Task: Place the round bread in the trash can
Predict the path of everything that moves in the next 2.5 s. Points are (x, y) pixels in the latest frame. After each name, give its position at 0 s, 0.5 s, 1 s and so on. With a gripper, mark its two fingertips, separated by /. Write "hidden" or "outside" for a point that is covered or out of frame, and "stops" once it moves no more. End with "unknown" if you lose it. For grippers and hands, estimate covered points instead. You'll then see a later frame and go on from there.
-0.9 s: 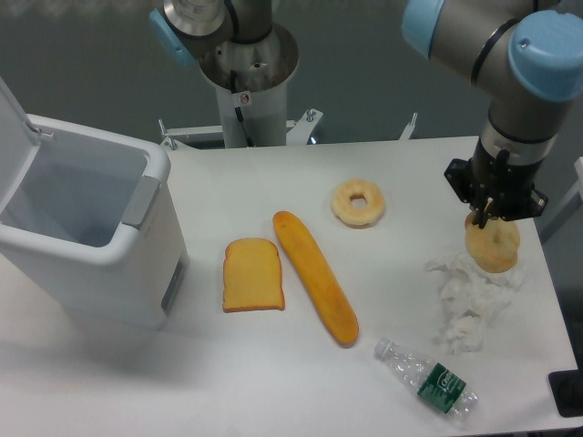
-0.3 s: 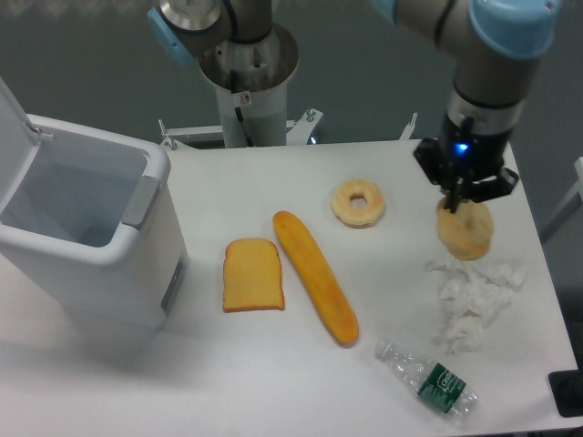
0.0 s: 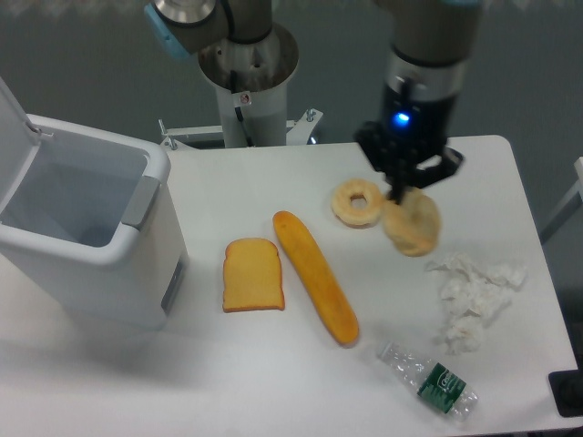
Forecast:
round bread bun: (412, 221) (276, 195) (174, 198) (101, 223) (88, 258) (87, 262)
gripper: (403, 201)/(403, 201) (269, 164)/(269, 164) (127, 147)/(127, 147) (66, 139)/(22, 104) (126, 152)/(82, 120) (322, 176)/(272, 152)

